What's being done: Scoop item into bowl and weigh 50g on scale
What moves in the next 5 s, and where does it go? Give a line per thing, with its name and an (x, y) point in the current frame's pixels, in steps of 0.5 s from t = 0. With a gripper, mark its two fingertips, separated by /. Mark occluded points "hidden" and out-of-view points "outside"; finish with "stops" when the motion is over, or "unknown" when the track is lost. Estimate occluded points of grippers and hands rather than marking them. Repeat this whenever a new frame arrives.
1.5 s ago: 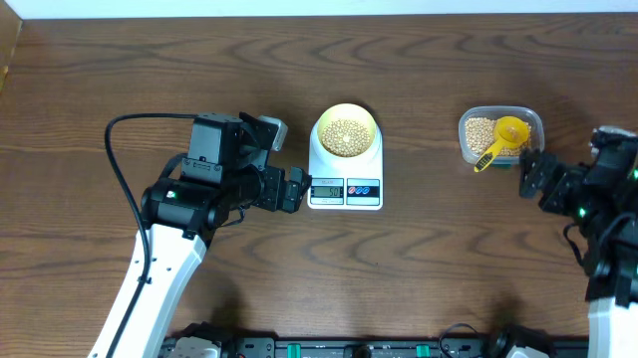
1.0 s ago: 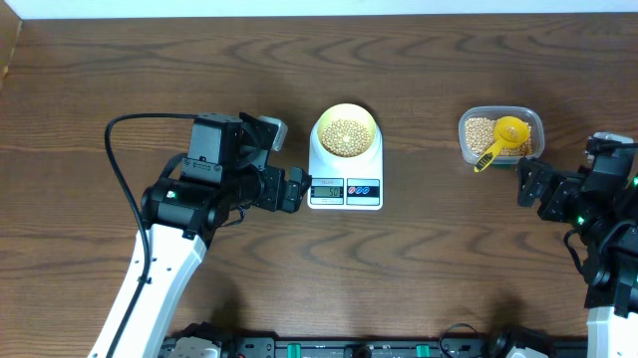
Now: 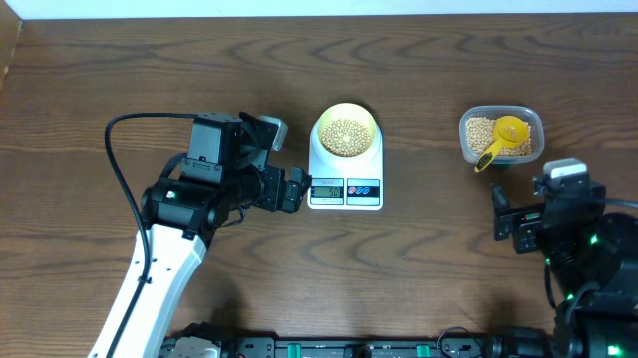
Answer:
robot's right gripper: (494, 186)/(559, 174) (485, 201)/(548, 191) (475, 201)/(534, 192) stops

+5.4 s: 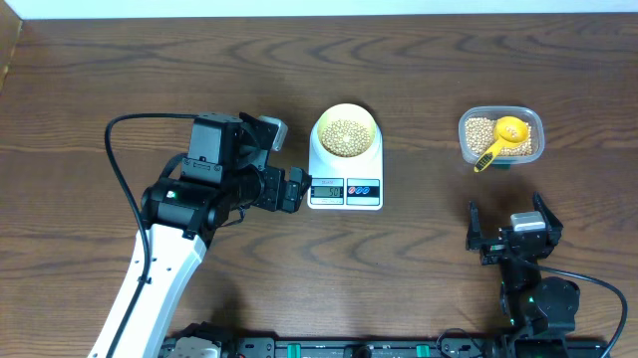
robot's left gripper: (265, 166)/(310, 180) (265, 166)/(310, 180) (265, 166)/(310, 180) (238, 152)/(288, 165) (185, 156)/(245, 164) (149, 173)/(211, 167) (137, 194)/(195, 181) (141, 197)/(196, 183) (142, 202)/(197, 189) (144, 198)/(200, 187) (178, 200)/(230, 199)

